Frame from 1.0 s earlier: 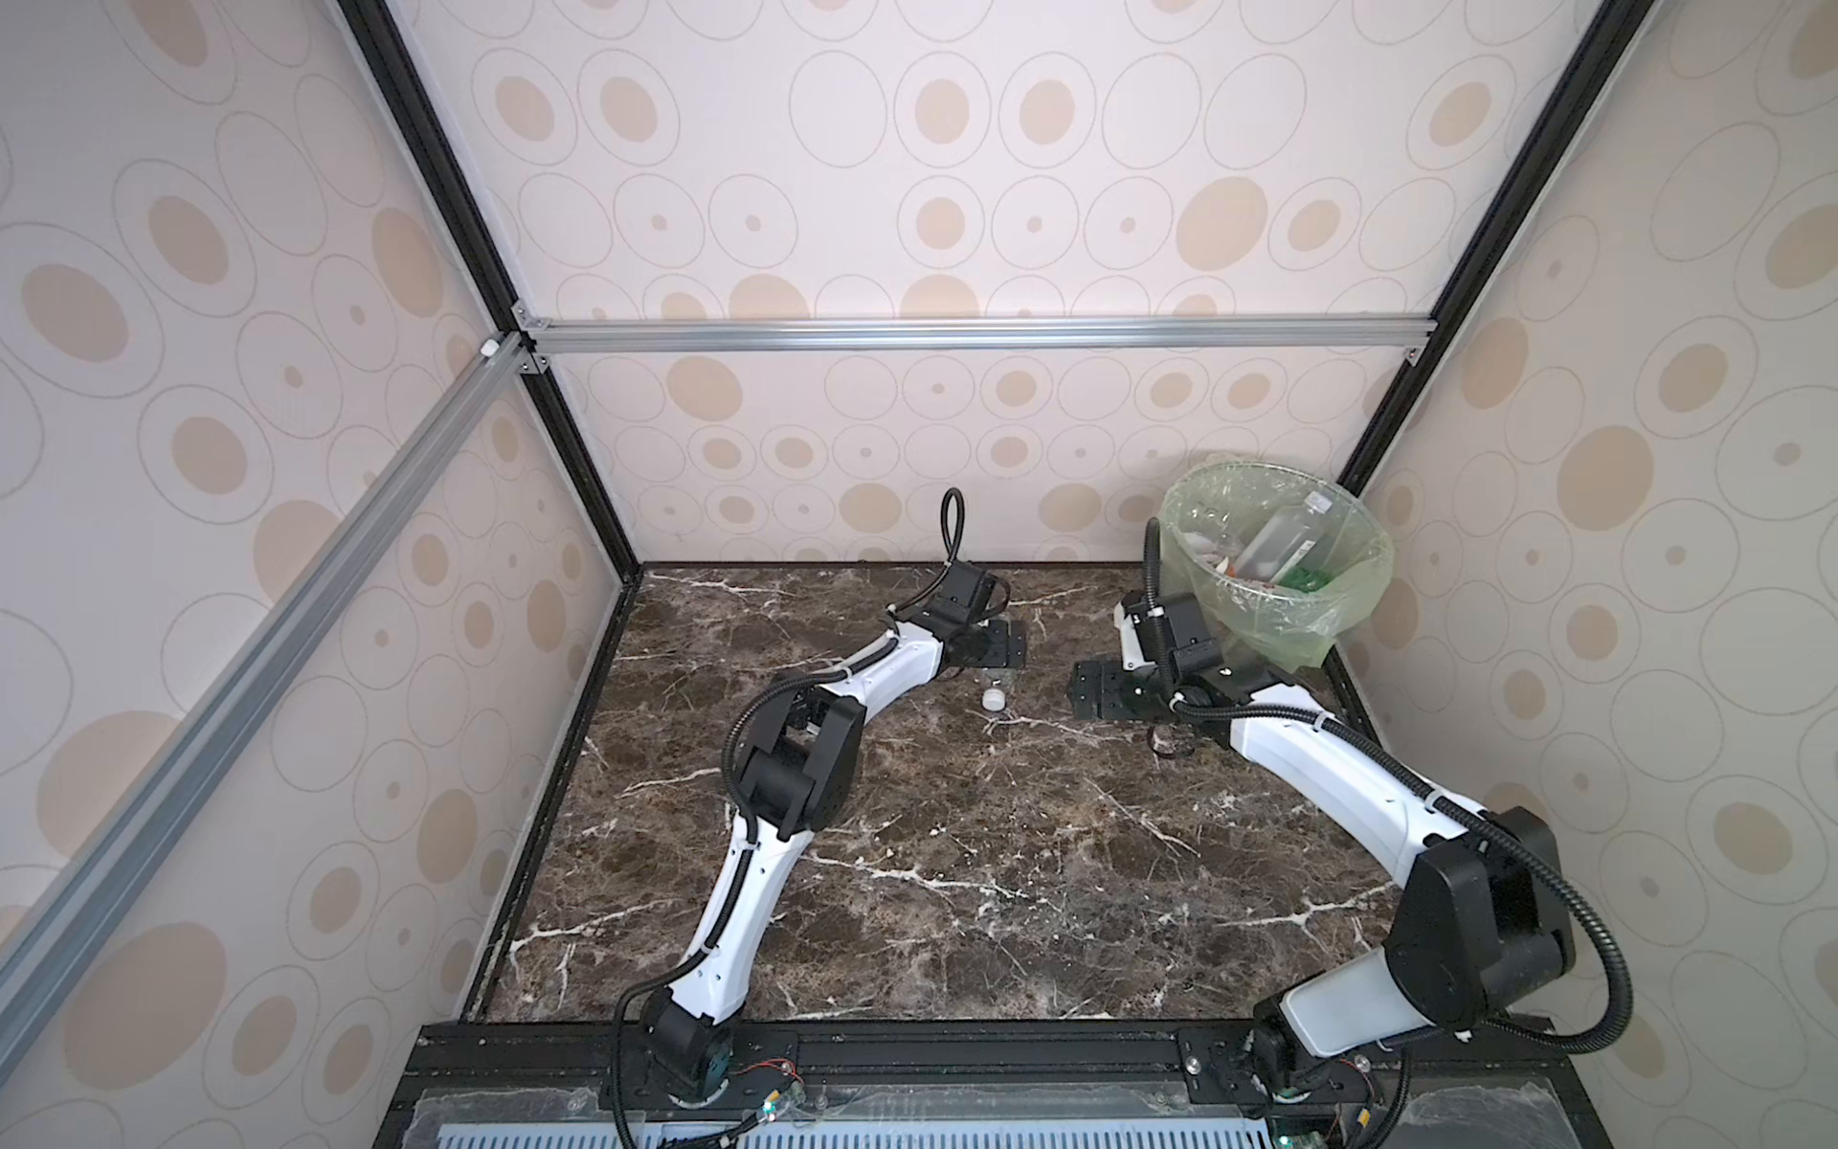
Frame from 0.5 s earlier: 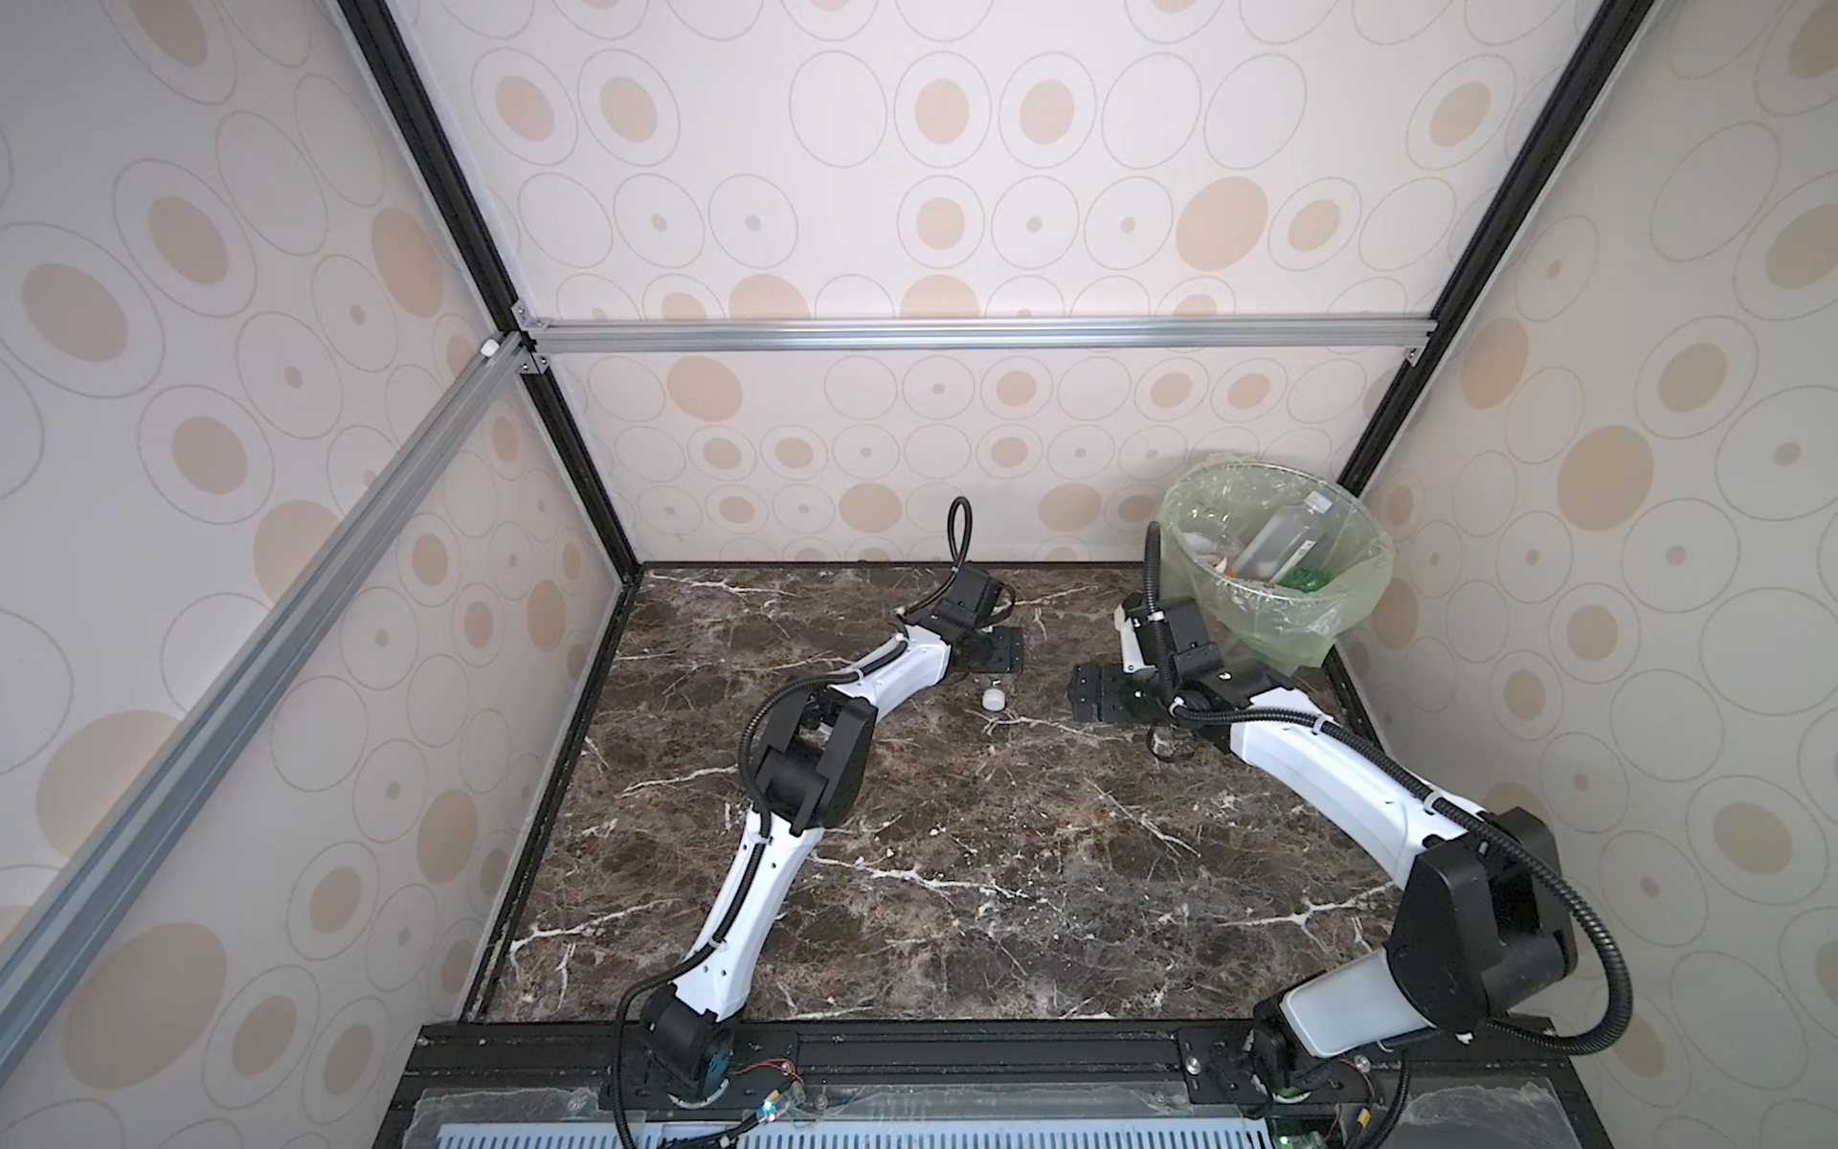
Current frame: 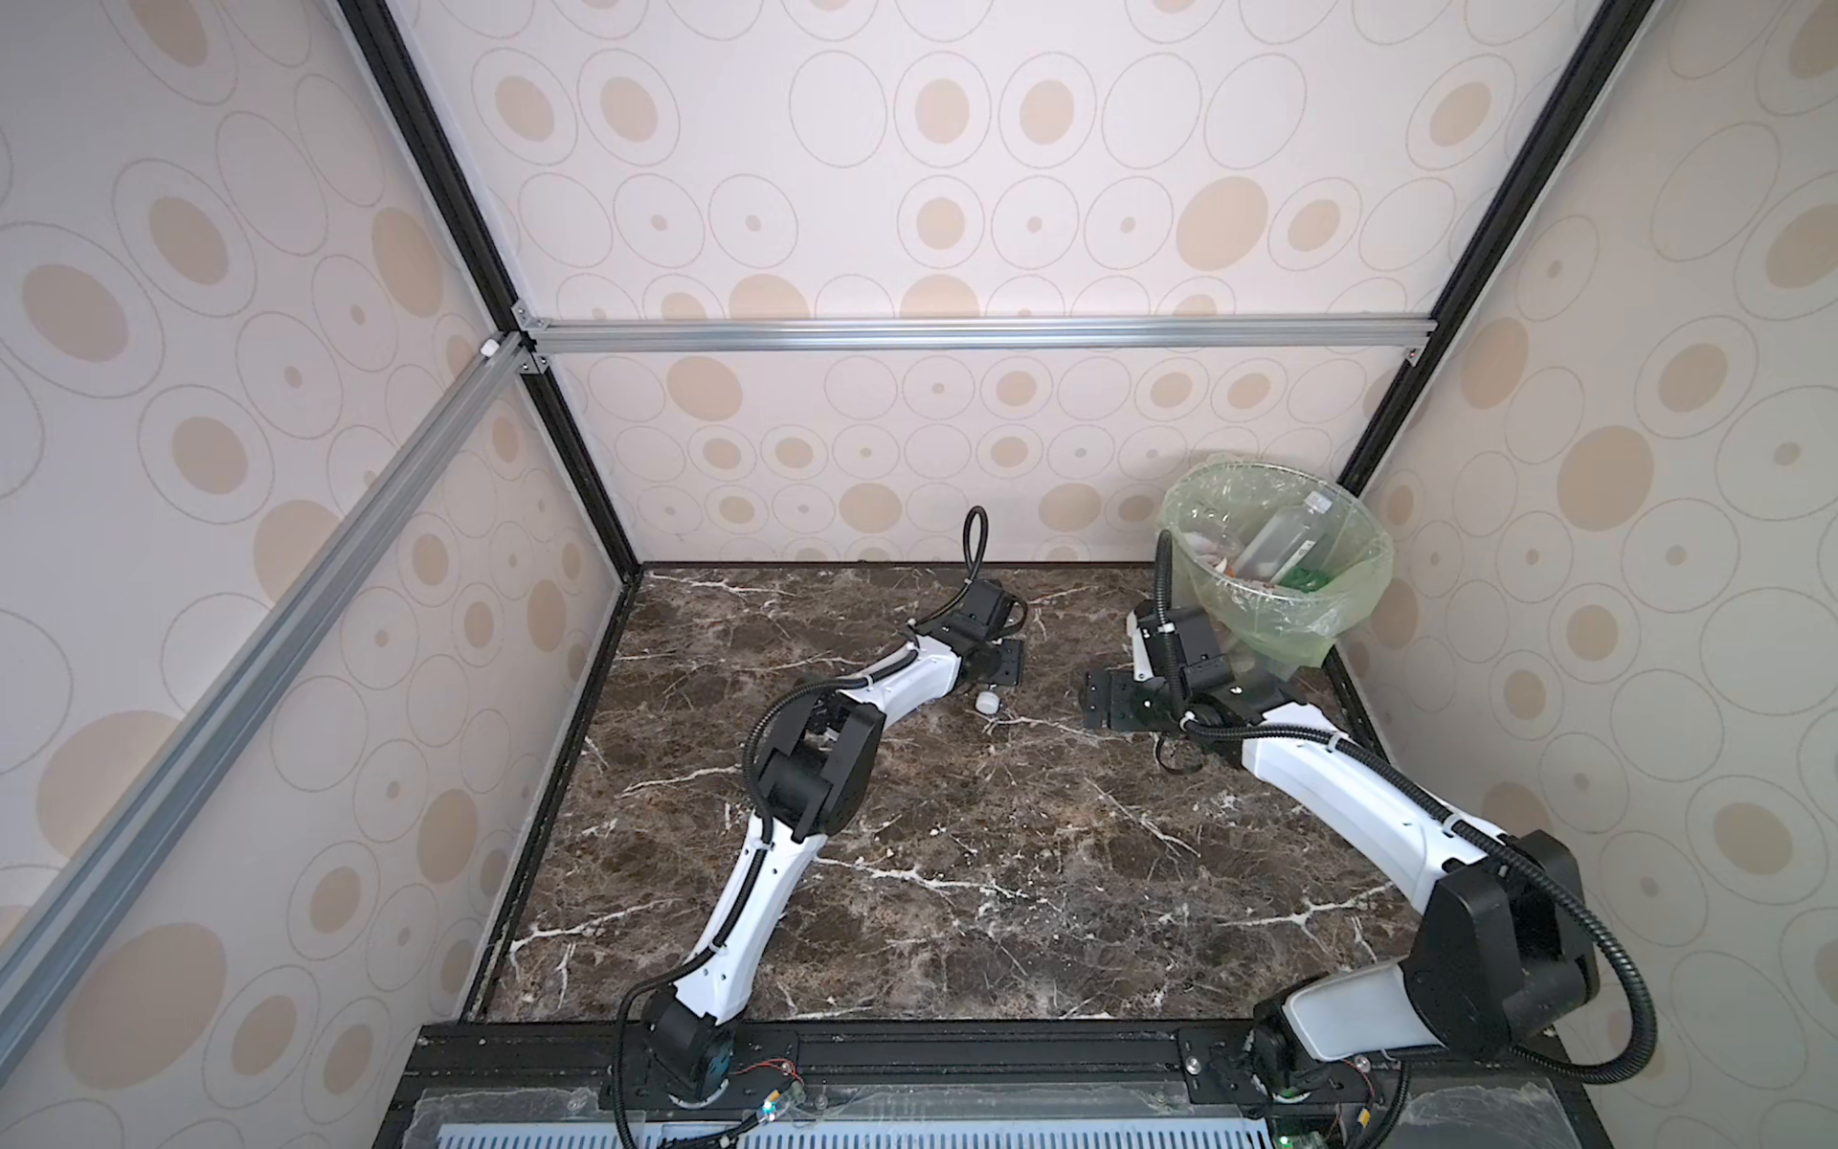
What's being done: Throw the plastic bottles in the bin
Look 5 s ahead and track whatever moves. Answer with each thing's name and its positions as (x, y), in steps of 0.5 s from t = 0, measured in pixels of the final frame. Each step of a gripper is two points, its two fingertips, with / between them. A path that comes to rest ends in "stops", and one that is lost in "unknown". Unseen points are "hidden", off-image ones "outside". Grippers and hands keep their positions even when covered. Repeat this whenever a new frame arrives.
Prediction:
clear plastic bottle with white cap: (997, 661) (999, 672) (1013, 677) (1017, 678) (1022, 682) (1028, 684) (1032, 684) (1033, 686) (1047, 688) (1104, 654) (1221, 558)
robot's left gripper: (983, 662)/(1021, 665) (990, 673)/(1025, 678) (1009, 672)/(1041, 678) (1013, 674)/(1044, 680) (1021, 680)/(1051, 686) (1022, 680)/(1053, 686) (1026, 683)/(1057, 688) (1022, 682)/(1061, 688) (1006, 685)/(1058, 695) (995, 663)/(1052, 680) (1046, 560)/(1107, 587)
robot's right gripper: (1082, 697)/(1152, 699) (1088, 694)/(1157, 701) (1083, 671)/(1146, 689) (1049, 633)/(1098, 662) (1027, 629)/(1066, 655) (1028, 629)/(1054, 648) (1024, 639)/(1047, 656) (1028, 644)/(1048, 658) (1042, 648)/(1062, 661) (1067, 627)/(1089, 637) (1257, 452)/(1286, 463)

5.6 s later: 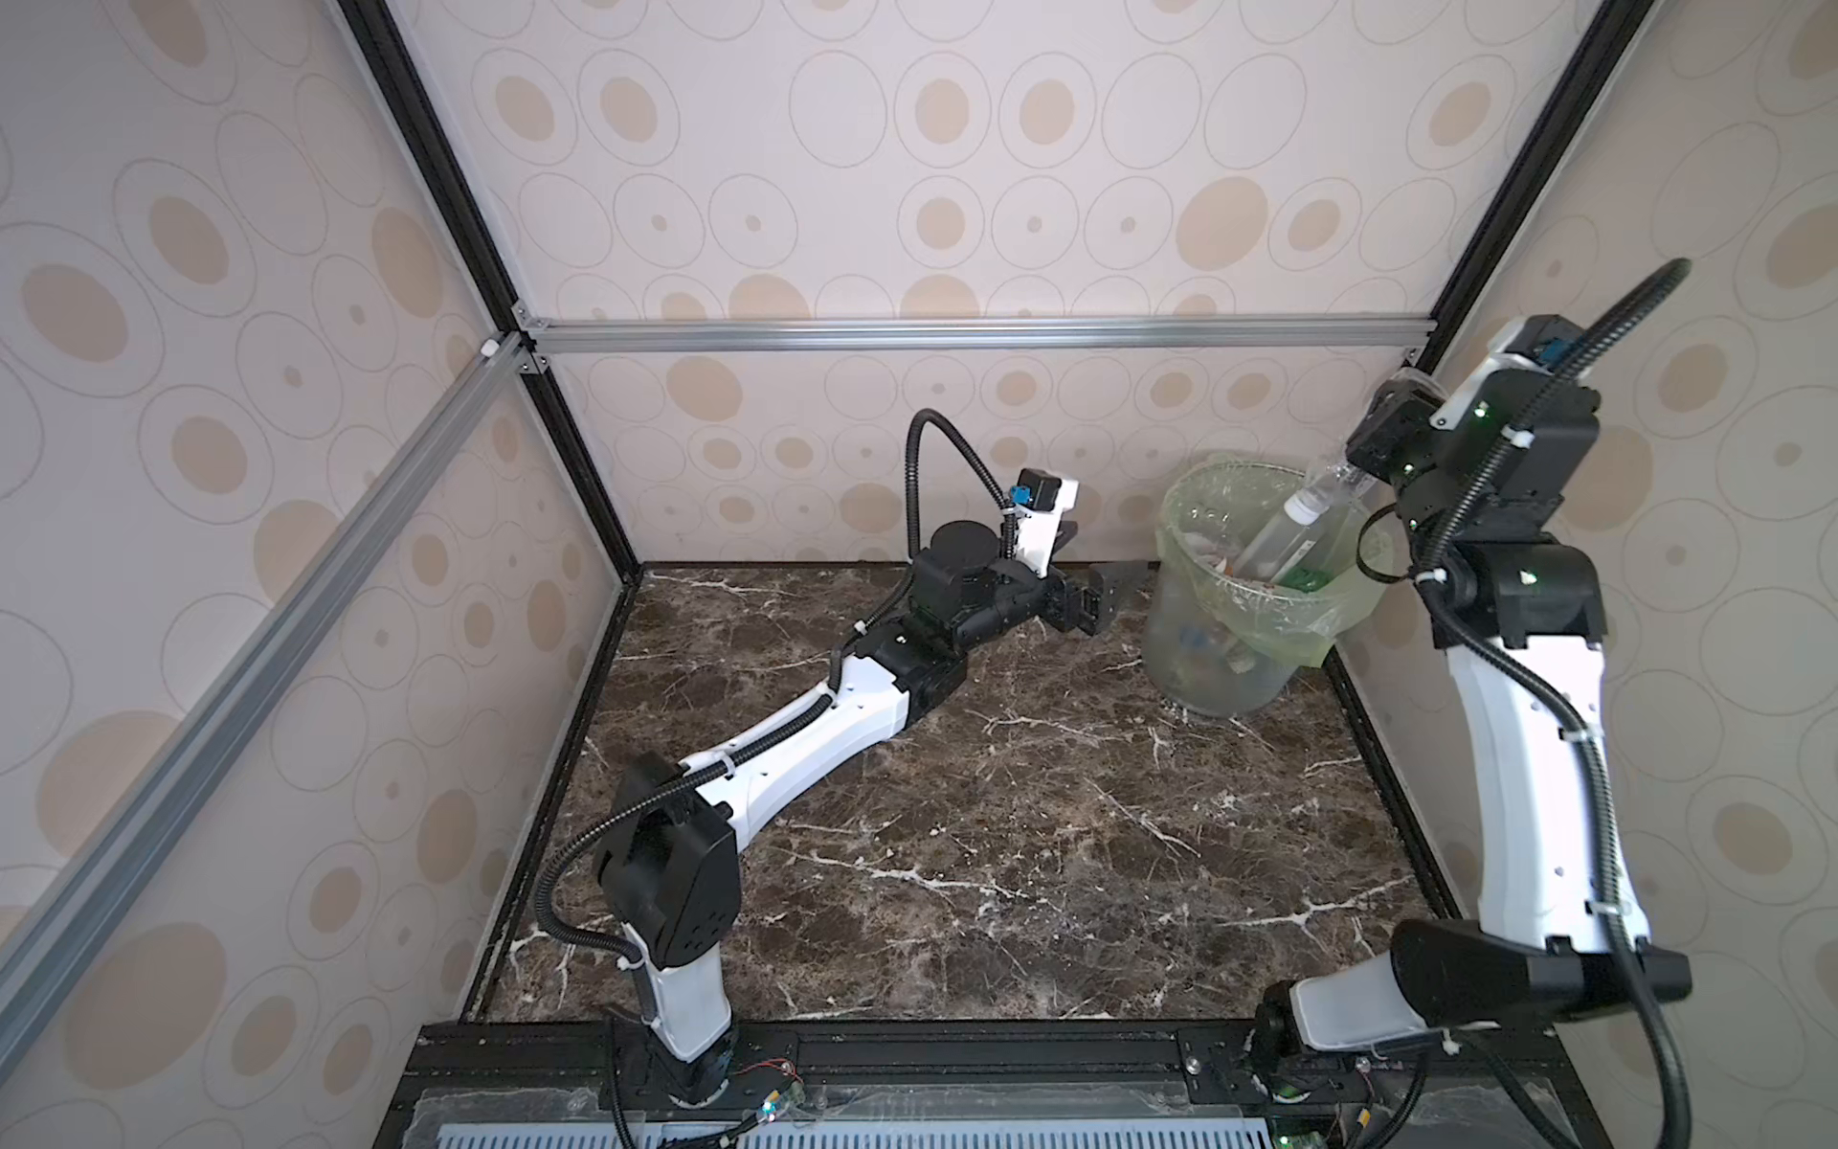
clear plastic bottle with white cap: (1361, 442) (1311, 502) (1279, 538) stops
robot's left gripper: (1081, 530)/(1144, 567) (1073, 564)/(1135, 599) (1074, 564)/(1135, 599) (1053, 569)/(1118, 603) (895, 551)/(971, 567) (675, 676)/(756, 652) (650, 746)/(723, 718) (660, 730)/(735, 709) (678, 727)/(753, 717) stops
robot's right gripper: (1378, 391)/(1419, 414) (1280, 456)/(1358, 495) (1303, 430)/(1385, 471) (1266, 464)/(1344, 499) (1131, 540)/(1208, 546) (1118, 674)/(1190, 675) (1157, 712)/(1232, 709) (1180, 716)/(1258, 716) stops

